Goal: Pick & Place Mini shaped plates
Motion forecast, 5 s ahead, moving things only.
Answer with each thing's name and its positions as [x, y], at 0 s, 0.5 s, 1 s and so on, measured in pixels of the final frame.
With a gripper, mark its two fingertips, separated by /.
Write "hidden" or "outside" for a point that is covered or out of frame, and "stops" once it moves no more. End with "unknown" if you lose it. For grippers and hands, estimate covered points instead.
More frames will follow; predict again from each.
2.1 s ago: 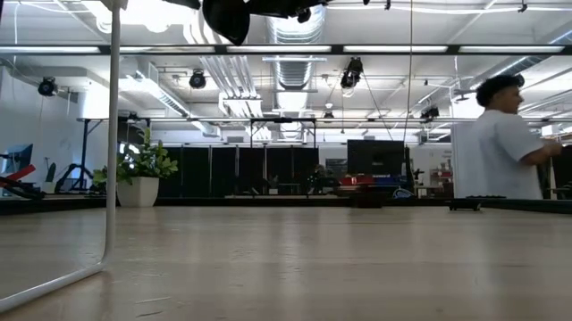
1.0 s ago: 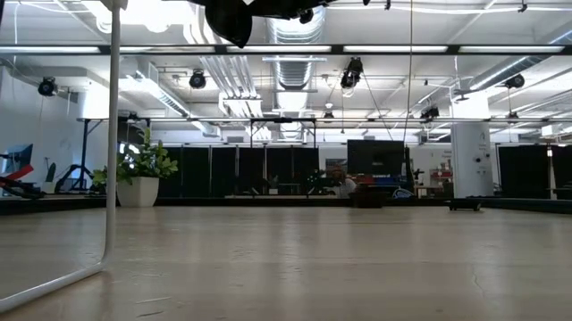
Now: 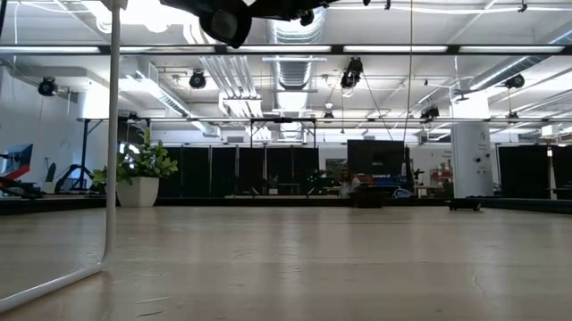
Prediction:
dark teardrop-shaped mini plate: [225, 21] [223, 21] [205, 10] [182, 12] hidden hidden hidden hidden hidden hidden hidden
robot's left gripper: [206, 14]/[207, 14] [206, 10]/[206, 10] outside outside outside outside outside stops
robot's right gripper: [247, 12]/[247, 12] [245, 15]/[249, 17] outside outside outside outside stops

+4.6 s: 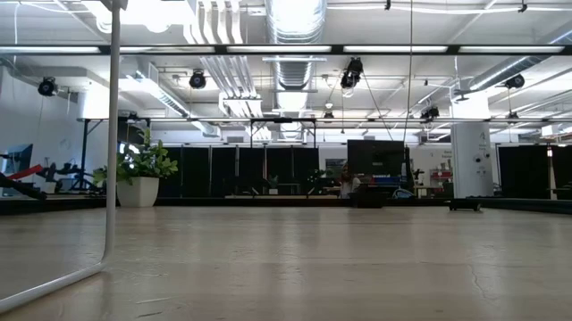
robot's right gripper: outside outside outside outside outside outside [311, 28]/[313, 32] [337, 92]/[341, 94] [361, 146]/[369, 147] [375, 183]/[383, 184] [380, 187]/[389, 188]

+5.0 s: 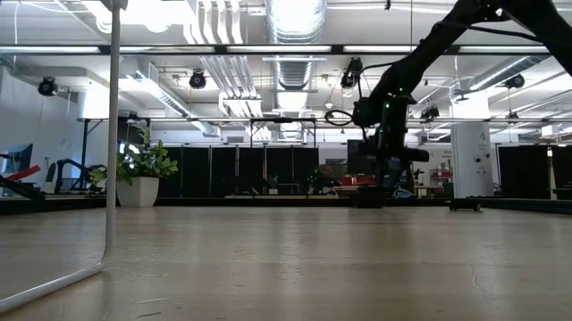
dark square mini bowl: [367, 199] [365, 199] [363, 198] [357, 191] [339, 156] [317, 123] [284, 92] [262, 63] [253, 48] stops
robot's left gripper: outside outside outside outside outside outside outside [217, 6]/[221, 11] [228, 23]/[233, 27] [227, 33]/[233, 36] [230, 36]/[231, 36]
robot's right gripper: [380, 187]/[389, 188] [379, 196]/[388, 197] [380, 195]/[380, 195] [370, 189]/[370, 189] [355, 150]/[355, 150] [328, 113]/[328, 113] [297, 86]/[297, 86] [275, 56]/[275, 56] [266, 43]/[266, 43] stops

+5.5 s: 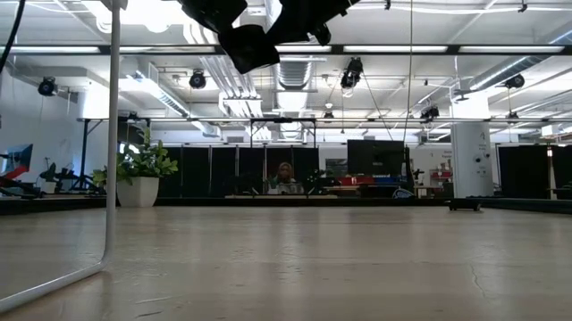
robot's left gripper: [231, 36]/[231, 36] [231, 36]/[231, 36] [225, 28]/[225, 28] outside outside outside outside outside outside outside outside
robot's right gripper: [266, 42]/[266, 42] [265, 30]/[271, 34] outside outside outside stops

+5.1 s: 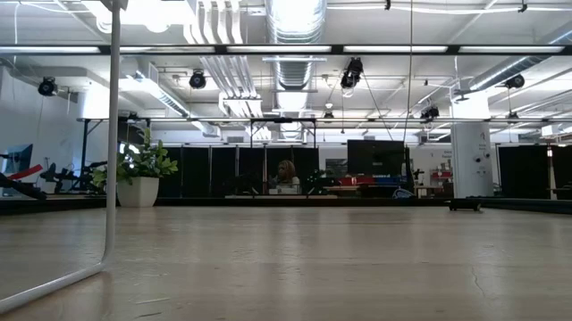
dark footed mini plate: [464, 204] [464, 204] [464, 204] [464, 204] [464, 204] [465, 204] [466, 204] [467, 204] [443, 199] [386, 175] [317, 181]
robot's right gripper: outside [381, 53]/[383, 53] [405, 115]/[406, 115] [434, 151]/[438, 151] [439, 174]/[449, 174] [453, 196]/[462, 194] [459, 204]/[468, 203] [465, 205]/[466, 205] [433, 189]/[433, 189] [386, 163]/[386, 163] [315, 167]/[315, 167]

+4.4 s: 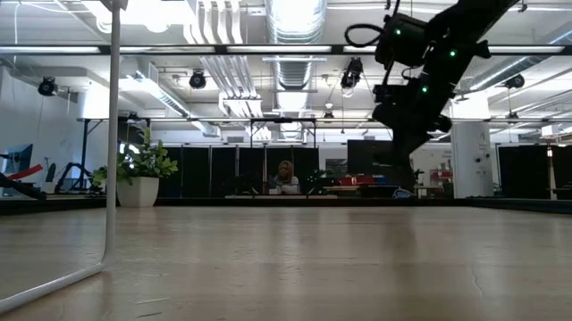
dark footed mini plate: [395, 175] [326, 180] [292, 191] [281, 205] stops
robot's left gripper: outside outside outside outside outside outside [198, 52]/[202, 49] [217, 98]/[222, 96] [224, 137]/[230, 134] [246, 168]/[252, 165] [250, 191]/[257, 189]
robot's right gripper: [393, 163]/[393, 163] [323, 166]/[323, 166] [282, 192]/[282, 192] [283, 199]/[283, 199] [281, 200]/[281, 194] [278, 146]/[279, 142] [304, 31]/[305, 34] outside outside outside outside

